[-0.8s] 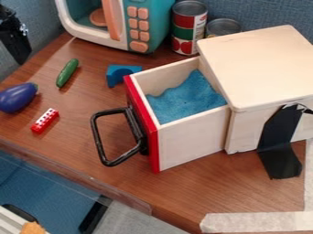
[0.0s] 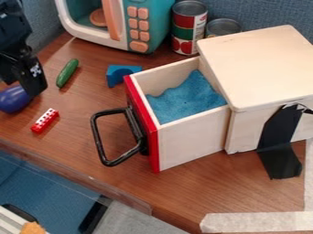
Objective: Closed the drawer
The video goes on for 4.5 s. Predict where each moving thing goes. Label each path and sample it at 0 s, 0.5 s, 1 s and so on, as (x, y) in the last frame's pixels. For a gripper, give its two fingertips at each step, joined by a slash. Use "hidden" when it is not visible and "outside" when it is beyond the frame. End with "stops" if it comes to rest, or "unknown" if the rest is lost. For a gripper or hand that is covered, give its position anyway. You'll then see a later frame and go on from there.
wooden drawer with red front: (171, 116) (171, 116) (171, 116) (171, 116) (171, 116) (180, 113) (194, 108) (218, 102) (237, 97) (246, 95)
black robot gripper: (39, 93)/(12, 82) (46, 122)/(26, 110) (52, 152)/(41, 138) (63, 161)/(54, 152) (78, 165)/(70, 157) (96, 157)/(89, 149) (112, 144)/(106, 136) (137, 132)/(130, 124) (155, 123)/(149, 115) (163, 120)/(156, 112)

